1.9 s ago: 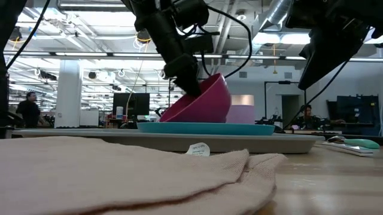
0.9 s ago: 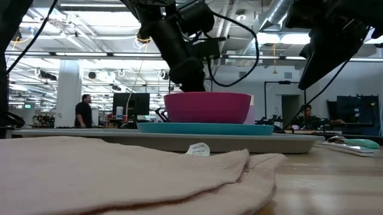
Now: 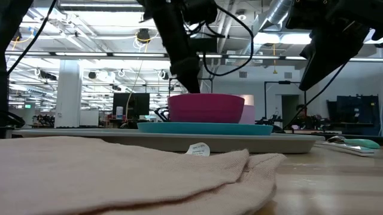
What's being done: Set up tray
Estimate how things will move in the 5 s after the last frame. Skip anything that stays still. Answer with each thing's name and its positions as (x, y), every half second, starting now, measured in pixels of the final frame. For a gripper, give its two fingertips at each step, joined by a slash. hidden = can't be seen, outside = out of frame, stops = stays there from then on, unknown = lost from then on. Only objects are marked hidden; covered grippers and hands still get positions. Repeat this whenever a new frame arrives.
beige cloth napkin: (124, 178) (124, 178) (124, 178) (124, 178) (124, 178) (124, 178) (124, 178) (124, 178) (124, 178) (124, 179) (132, 168)
robot's left gripper: (200, 96)/(200, 97) (157, 79)/(155, 77) (90, 77)/(84, 76) (55, 63)/(55, 57) (40, 102)/(39, 96) (10, 123)/(7, 115) (21, 124)/(24, 119) (8, 125)/(10, 120) outside outside outside
robot's right gripper: (302, 89)/(302, 89) (302, 89)/(302, 89) (302, 89)/(302, 89) (289, 86)/(289, 86) (270, 87)/(270, 87) stops

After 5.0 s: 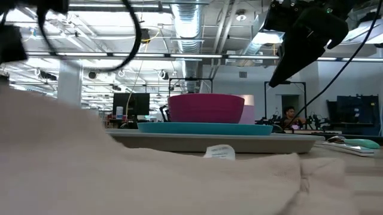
beige cloth napkin: (132, 168) (80, 128) (85, 118) (105, 118) (118, 118) (116, 121) (110, 128) (105, 134) stops
robot's left gripper: outside (51, 39)/(51, 39) (87, 77)/(87, 77) (113, 94)/(113, 94) (117, 97)/(117, 97) (117, 98)/(117, 98) (117, 95)/(118, 100) (113, 99)/(114, 103) (47, 75)/(46, 77) outside outside
robot's right gripper: (271, 86)/(271, 86) (264, 80)/(264, 80) (252, 68)/(252, 68) (251, 67)/(251, 67) (251, 67)/(251, 67) (251, 67)/(251, 67) (251, 67)/(251, 67) (249, 69)/(249, 69) (245, 71)/(245, 71) stops

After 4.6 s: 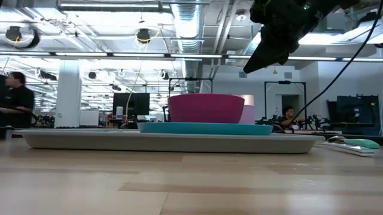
beige cloth napkin: (105, 134) (105, 134) (105, 134) (105, 134) (105, 134) (105, 134) (105, 134) (105, 134) (95, 133) (72, 129) (57, 127)
blue-handled fork: hidden hidden hidden hidden hidden hidden (59, 84) (118, 102) (113, 108) (110, 115) (109, 121)
robot's left gripper: outside outside outside outside outside outside (80, 82)/(80, 82) (124, 96)/(125, 96) (108, 117)/(109, 117) (111, 120)/(111, 120) (114, 119)/(114, 119)

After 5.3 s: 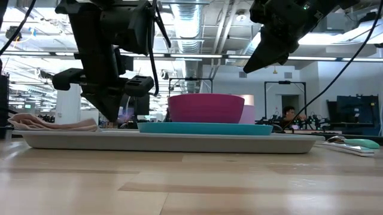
magenta bowl: (206, 110) (206, 110) (205, 110) (204, 110) (204, 111) (206, 111) (210, 112) (215, 112) stops
teal plate: (205, 129) (205, 129) (204, 129) (203, 129) (203, 129) (205, 129) (209, 129) (214, 129) stops
lilac cup: (239, 119) (239, 119) (240, 119) (240, 119) (241, 119) (243, 119) (243, 119) (246, 119) stops
beige cloth napkin: (57, 127) (57, 127) (58, 127) (59, 127) (63, 127) (69, 129) (75, 130) stops
blue-handled fork: (109, 123) (110, 131) (111, 131) (112, 131) (114, 132) (118, 132) (121, 132) stops
robot's left gripper: (112, 120)/(114, 121) (109, 120)/(112, 121) (114, 123)/(116, 123) (101, 131)/(101, 131) (100, 141)/(100, 141) (107, 139)/(107, 139) (111, 136)/(111, 136) (117, 134)/(117, 134) (121, 113)/(121, 113) (125, 81)/(125, 81) (129, 63)/(129, 63)
robot's right gripper: (245, 71)/(245, 71) (245, 71)/(245, 71) (245, 71)/(245, 71) (245, 71)/(245, 71) (244, 70)/(244, 70) (244, 70)/(244, 70) (244, 70)/(244, 70) (244, 70)/(244, 70) (244, 70)/(244, 70) (242, 68)/(242, 68) (267, 80)/(267, 80)

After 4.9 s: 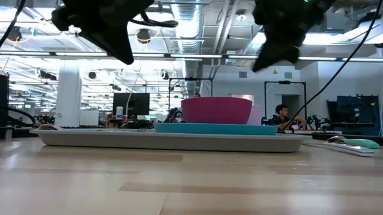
robot's left gripper: (130, 63)/(130, 63) (137, 61)/(137, 61) (143, 61)/(143, 61) (127, 81)/(127, 81) (141, 89)/(141, 89) (168, 89)/(168, 89) (178, 97)/(178, 97) (181, 100)/(181, 100) (181, 100)/(181, 100) (185, 99)/(185, 99) (185, 99)/(185, 99)
robot's right gripper: (253, 71)/(253, 71) (307, 92)/(307, 92) (335, 97)/(335, 97) (304, 108)/(304, 108) (301, 102)/(301, 102) (303, 103)/(303, 103) (316, 109)/(316, 109) (332, 113)/(336, 113) (340, 131)/(347, 132) (326, 138)/(336, 138) (321, 140)/(332, 141)

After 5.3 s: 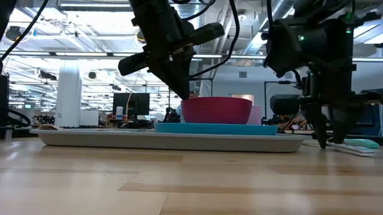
white-handled knife: (340, 148) (340, 148) (334, 148) (328, 147) (328, 147) (328, 147) (327, 146) (336, 148) (361, 133) (281, 85) (200, 38)
robot's left gripper: (187, 98)/(187, 98) (187, 98)/(187, 98) (187, 98)/(187, 98) (187, 98)/(187, 98) (187, 98)/(187, 98) (187, 98)/(187, 98) (187, 98)/(187, 98) (214, 86)/(214, 86) (200, 78)/(200, 78) (129, 33)/(129, 33) (104, 14)/(104, 14)
robot's right gripper: (322, 149)/(333, 149) (320, 149)/(330, 148) (317, 149)/(326, 148) (311, 148)/(320, 148) (314, 150)/(324, 150) (315, 149)/(324, 149) (316, 149)/(319, 149) (322, 148)/(323, 148) (337, 134)/(338, 134) (296, 91)/(297, 91) (195, 41)/(196, 42)

